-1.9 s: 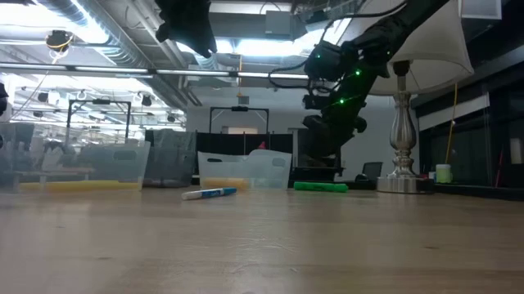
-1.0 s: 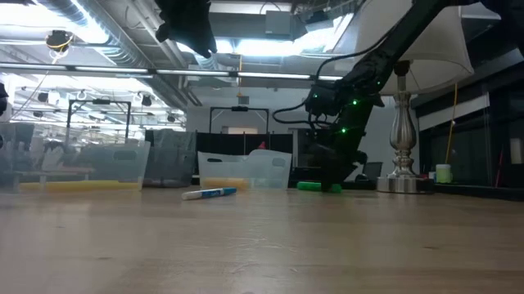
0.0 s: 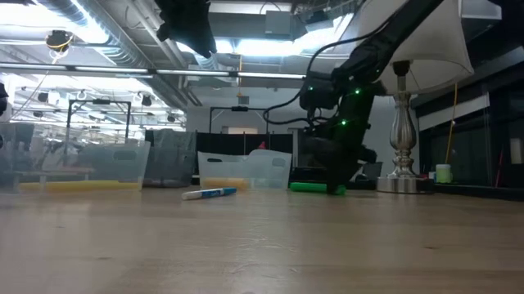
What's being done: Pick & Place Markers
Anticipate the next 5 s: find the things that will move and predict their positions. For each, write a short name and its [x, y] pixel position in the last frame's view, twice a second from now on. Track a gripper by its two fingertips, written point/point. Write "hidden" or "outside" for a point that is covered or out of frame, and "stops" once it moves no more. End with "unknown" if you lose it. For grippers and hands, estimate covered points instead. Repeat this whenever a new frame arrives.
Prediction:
green marker: [318, 188] [327, 190] [319, 183] [282, 124] [244, 65] [218, 17] [219, 8] [224, 22] [230, 43] [236, 66] [247, 87]
robot's left gripper: [210, 57]/[215, 52] [208, 58]/[213, 54] [197, 52]/[202, 48] [191, 55]/[196, 52] [185, 57]/[190, 54] stops
robot's right gripper: [335, 200]/[338, 199] [356, 207]/[357, 207] [344, 188]/[344, 190] [301, 154]/[302, 158] [251, 88]/[252, 93] [225, 26]/[225, 32] [222, 20]/[223, 25] [230, 39]/[232, 43] [229, 58]/[232, 61] [237, 77]/[240, 80] [251, 98]/[255, 101]

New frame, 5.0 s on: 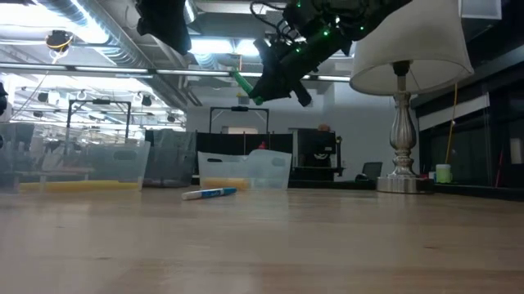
green marker: [247, 87] [255, 108] [254, 135] [260, 165] [264, 184] stops
robot's left gripper: [186, 54]/[190, 50] [186, 55]/[190, 51] [186, 55]/[190, 51] [186, 54]/[190, 50] [186, 51]/[190, 47] [187, 52]/[192, 45] [191, 57]/[195, 50] [213, 67]/[220, 57] [217, 115]/[227, 111] [206, 158]/[219, 156] [200, 182]/[217, 184]
robot's right gripper: [251, 98]/[255, 101] [260, 114]/[264, 118] [259, 141]/[263, 144] [255, 138]/[263, 145] [249, 120]/[256, 128] [236, 86]/[241, 96] [250, 77]/[252, 92] [310, 34]/[308, 51] outside/[320, 17] [334, 8]/[330, 26] [340, 15]/[336, 32]

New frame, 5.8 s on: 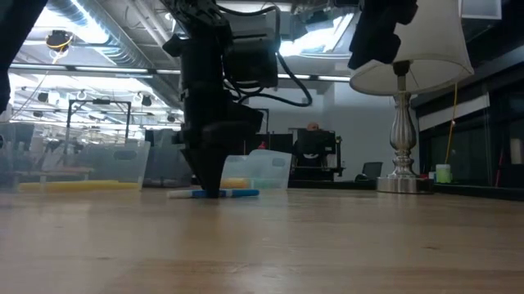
blue and white marker: [213, 194] [194, 171] [209, 104] [206, 66] [180, 65] [163, 77] [151, 91] [149, 113] [149, 132] hidden hidden
robot's left gripper: [202, 202]/[203, 202] [192, 173]/[193, 174] [207, 107]/[208, 107] [205, 68]/[206, 68] [172, 68]/[173, 68] [159, 79]/[159, 79] [147, 90]/[147, 90] [145, 106]/[145, 107] [147, 133]/[147, 134] [148, 144]/[147, 145] [153, 131]/[151, 135]
robot's right gripper: [353, 53]/[352, 68] [349, 49]/[350, 66] [342, 46]/[344, 63] [305, 6]/[302, 24] [295, 8]/[292, 24] [291, 18]/[289, 32] [288, 32]/[288, 44] stops

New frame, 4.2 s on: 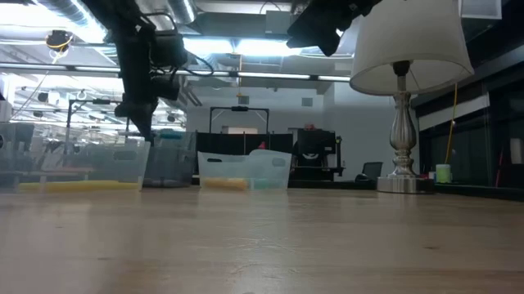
robot's left gripper: [148, 136]/[147, 136] [149, 144]/[147, 147] [164, 116]/[164, 120] [185, 83]/[186, 81] [189, 29]/[186, 18] outside outside outside outside outside outside

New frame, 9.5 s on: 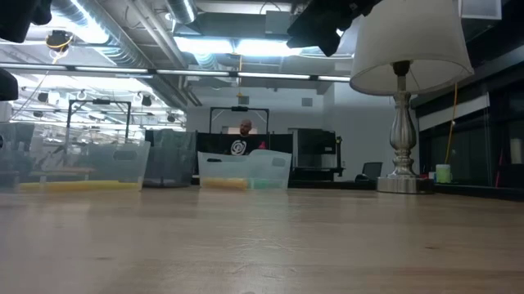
white marker with lime green cap: hidden hidden hidden hidden hidden [177, 38] [165, 28] [138, 47] [132, 47] [140, 42] [141, 52]
robot's left gripper: outside outside outside outside outside [197, 22]/[200, 19] [183, 14]/[185, 12] [150, 40]/[152, 39] [141, 41]/[143, 40] [150, 36]/[152, 36] [149, 50]/[150, 50]

